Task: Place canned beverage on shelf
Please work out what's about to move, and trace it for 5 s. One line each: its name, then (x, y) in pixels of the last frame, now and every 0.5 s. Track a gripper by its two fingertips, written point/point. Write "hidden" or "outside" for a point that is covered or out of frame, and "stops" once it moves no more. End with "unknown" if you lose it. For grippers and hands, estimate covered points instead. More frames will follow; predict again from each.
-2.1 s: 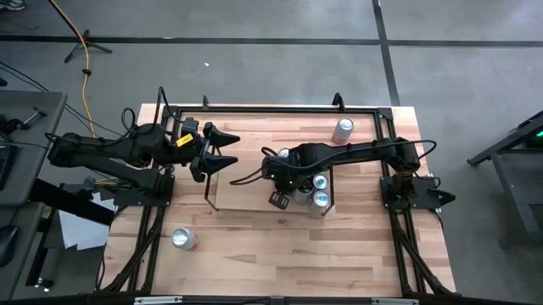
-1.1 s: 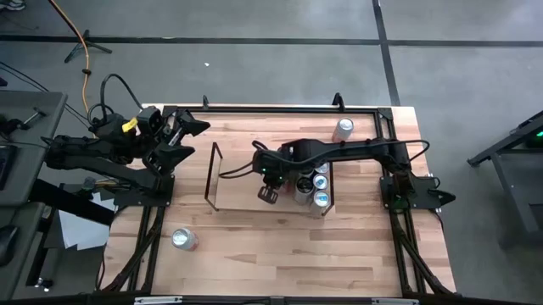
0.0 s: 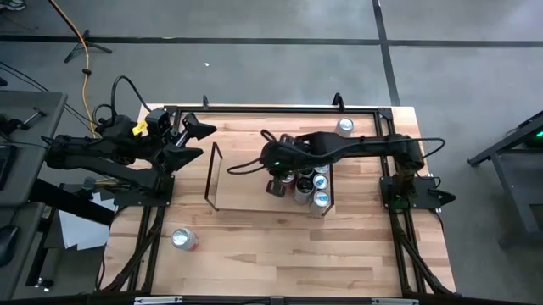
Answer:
robot's left gripper: (217, 130)/(204, 149) (222, 130)/(214, 151) (227, 136)/(222, 157) (235, 141)/(233, 162) (235, 140)/(234, 160) (234, 141)/(232, 161) (232, 140)/(230, 160) (233, 140)/(231, 159) (230, 132)/(232, 149) stops
robot's right gripper: (268, 170)/(268, 170) (298, 153)/(298, 153) (301, 170)/(301, 170) (300, 165)/(300, 165) (300, 159)/(300, 159) (300, 155)/(307, 145) (303, 142)/(317, 134) (338, 114)/(358, 122) (341, 113)/(362, 119) (335, 123)/(356, 127) (332, 126)/(352, 129)

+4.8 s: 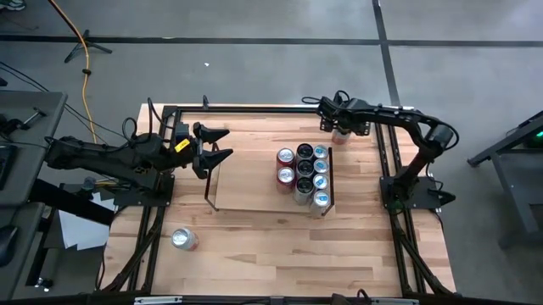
silver and pink can: (343, 131) (343, 131) (343, 132) hidden hidden hidden (284, 149) (275, 158) (266, 168) stops
robot's left gripper: (230, 132)/(232, 149) (230, 133)/(232, 149) (230, 133)/(232, 149) (230, 133)/(231, 148) (233, 140)/(233, 159) (235, 150)/(231, 169) (235, 145)/(232, 162) (227, 132)/(223, 152) stops
robot's right gripper: (333, 128)/(353, 131) (332, 127)/(352, 129) (336, 130)/(350, 130) (338, 108)/(353, 108) (311, 112)/(323, 110) (282, 138)/(288, 128) (283, 150)/(287, 138) (258, 162)/(266, 147) (256, 179)/(262, 163) stops

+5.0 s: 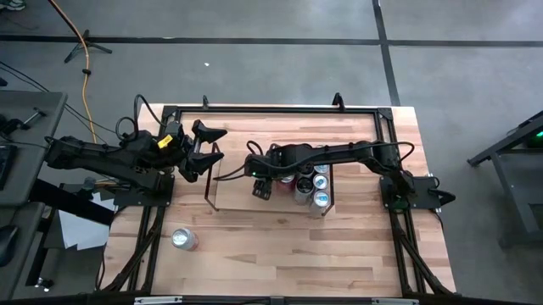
robot's right gripper: (258, 182)/(265, 165) (257, 181)/(264, 165) (254, 181)/(262, 165) (257, 182)/(264, 166) (258, 183)/(266, 166) (255, 186)/(264, 165) (249, 181)/(257, 159) (254, 176)/(259, 152) (274, 181)/(280, 156) (287, 179)/(295, 158) (285, 176)/(296, 160)

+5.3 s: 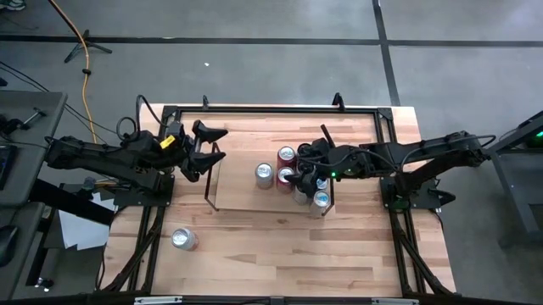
silver and pink can: (265, 176) (265, 176) (265, 176) (265, 176) (265, 176) (264, 177) (251, 184) stops
robot's left gripper: (228, 133)/(225, 152) (230, 135)/(227, 154) (247, 149)/(250, 170) (260, 161)/(262, 183) (268, 164)/(269, 185) (267, 169)/(268, 181) (247, 179)/(242, 191) (250, 182)/(243, 193) (254, 172)/(249, 185) (252, 177)/(246, 191) (253, 176)/(247, 191)

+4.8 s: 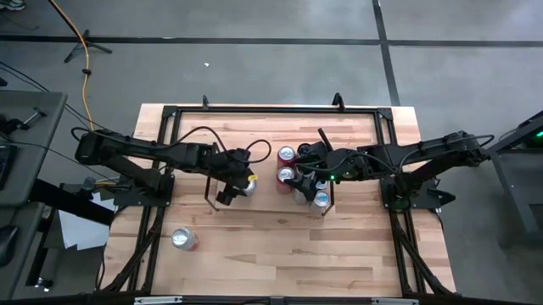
silver and pink can: (247, 184) (246, 184) (244, 184) (244, 184) (244, 184) (244, 184) (244, 184) (247, 181) (258, 169) (262, 162) (266, 163)
robot's left gripper: (253, 176)/(247, 191) (253, 176)/(247, 191) (254, 173)/(246, 193) (263, 151)/(261, 175) (241, 154)/(250, 172) (239, 164)/(253, 178) (233, 171)/(248, 184) (234, 175)/(242, 184) (255, 160)/(256, 172) (261, 155)/(260, 167) (267, 154)/(265, 167)

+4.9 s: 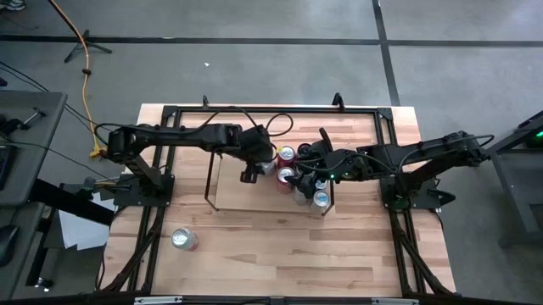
robot's left gripper: (266, 155)/(264, 167) (266, 149)/(265, 164) (267, 153)/(265, 168) (268, 153)/(265, 167) (269, 150)/(266, 169) (267, 144)/(265, 166) (259, 140)/(261, 162) (231, 144)/(235, 167) (223, 161)/(222, 184) (216, 163)/(210, 187) (204, 168)/(193, 191)

